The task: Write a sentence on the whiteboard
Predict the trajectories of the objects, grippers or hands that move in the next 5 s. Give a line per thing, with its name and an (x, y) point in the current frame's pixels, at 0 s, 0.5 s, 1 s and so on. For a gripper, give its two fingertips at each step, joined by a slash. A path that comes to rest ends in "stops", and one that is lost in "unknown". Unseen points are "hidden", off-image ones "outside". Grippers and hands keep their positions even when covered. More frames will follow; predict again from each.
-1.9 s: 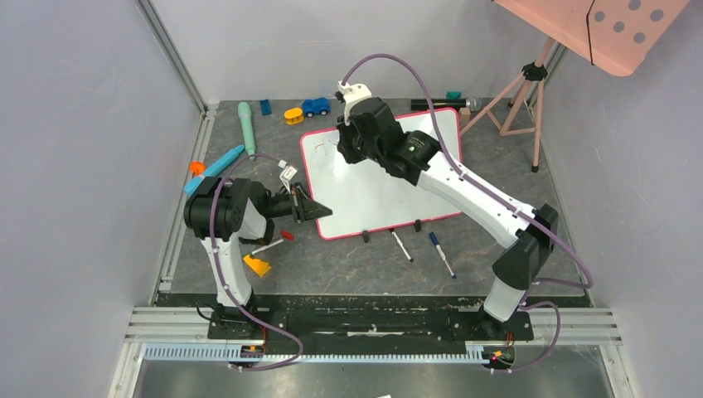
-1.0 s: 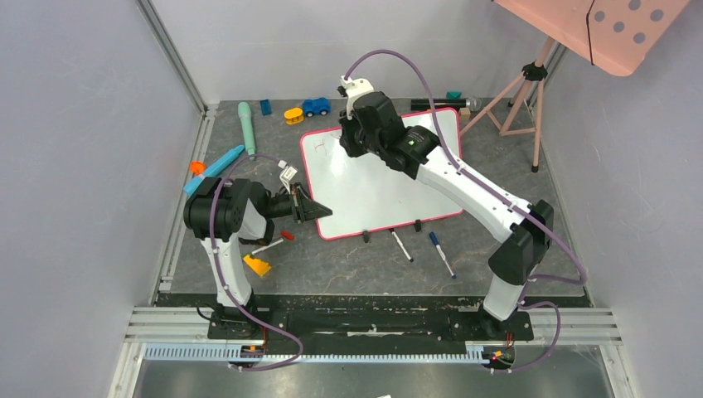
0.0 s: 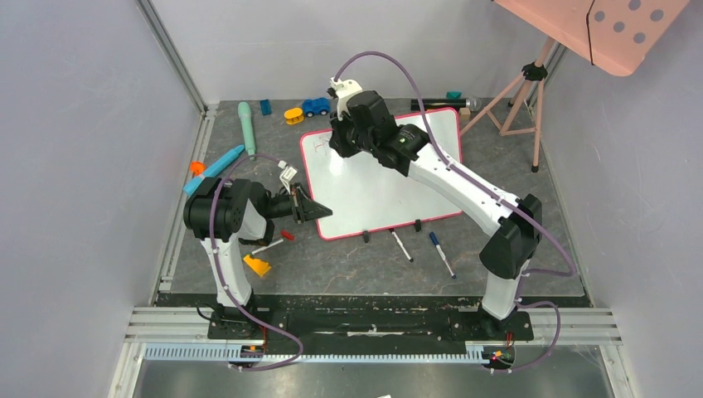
red whiteboard marker: (331, 143) (333, 145) (336, 147) (336, 148) (337, 149) (340, 154) (339, 151) (337, 148) (338, 147) (341, 150) (343, 152)
robot's right gripper: (333, 142)/(334, 141) (337, 145)/(339, 144) (340, 146)/(342, 145) (341, 145)/(343, 145) (340, 151)/(342, 150) (345, 155)/(347, 154) (347, 145)/(349, 144) (342, 147)/(344, 146) (342, 146)/(344, 145) (345, 148)/(346, 147) (346, 154)/(348, 153)

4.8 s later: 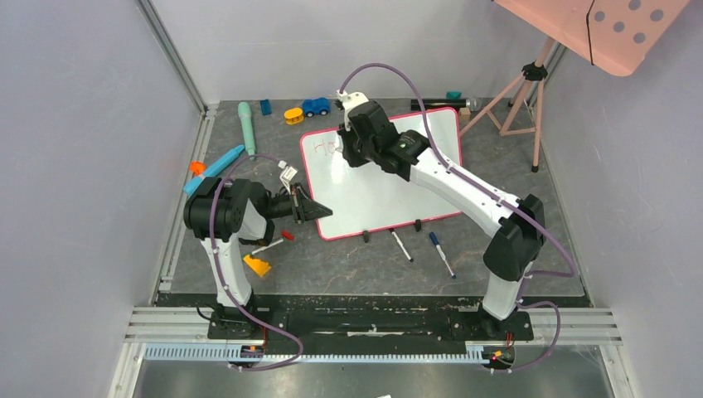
robot's right gripper: (347, 153)/(349, 152) (349, 149)/(351, 148) (355, 140)/(357, 140) (352, 145)/(354, 144) (351, 144)/(353, 144) (351, 145)/(353, 144) (356, 158)/(358, 158) (358, 163)/(360, 162) (356, 148)/(358, 147) stops

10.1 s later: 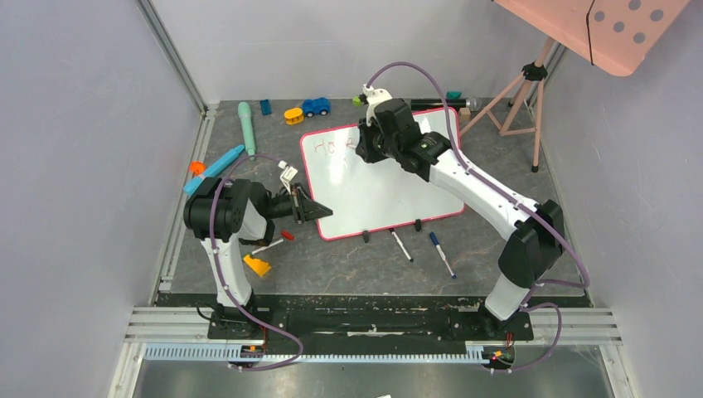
red whiteboard marker: (356, 148) (361, 153) (370, 146) (377, 140) (376, 139) (377, 153) (378, 154) (375, 146) (373, 145) (377, 144) (381, 142)
robot's right gripper: (360, 149)/(362, 148) (366, 152)/(368, 151) (377, 142)/(379, 142) (382, 140)/(383, 140) (381, 134)/(383, 134) (382, 152)/(384, 151) (385, 161)/(386, 161) (377, 141)/(379, 141) (377, 144)/(378, 144) (381, 143)/(382, 143) (388, 136)/(390, 136)

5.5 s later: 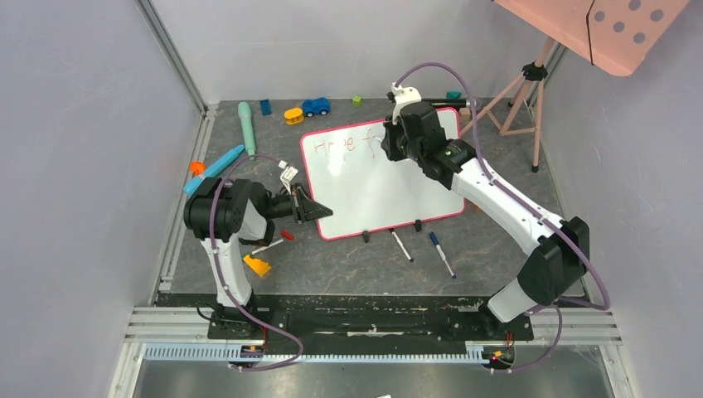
robot's right gripper: (386, 143)/(387, 142) (384, 145)/(386, 145) (387, 149)/(389, 149) (390, 143)/(392, 142) (386, 141)/(388, 140) (386, 142)/(387, 141) (393, 137)/(394, 137) (393, 138)/(394, 138) (394, 139)/(395, 139) (397, 142)/(398, 142) (399, 150)/(401, 150)

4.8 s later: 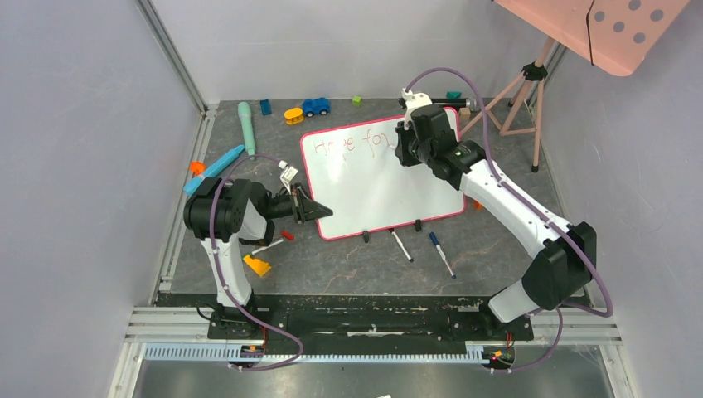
red whiteboard marker: (394, 151) (392, 144) (394, 140) (405, 146) (396, 162) (374, 179) (375, 181) (371, 182) (352, 178) (346, 177) (343, 176)
robot's right gripper: (399, 151)/(401, 150) (398, 144)/(399, 144) (400, 139)/(402, 139) (411, 144)/(413, 144) (404, 164)/(405, 164) (376, 180)/(378, 179) (379, 181)/(380, 180) (375, 182)/(377, 181) (354, 178)/(356, 177) (350, 177)/(351, 176) (347, 175)/(348, 175)

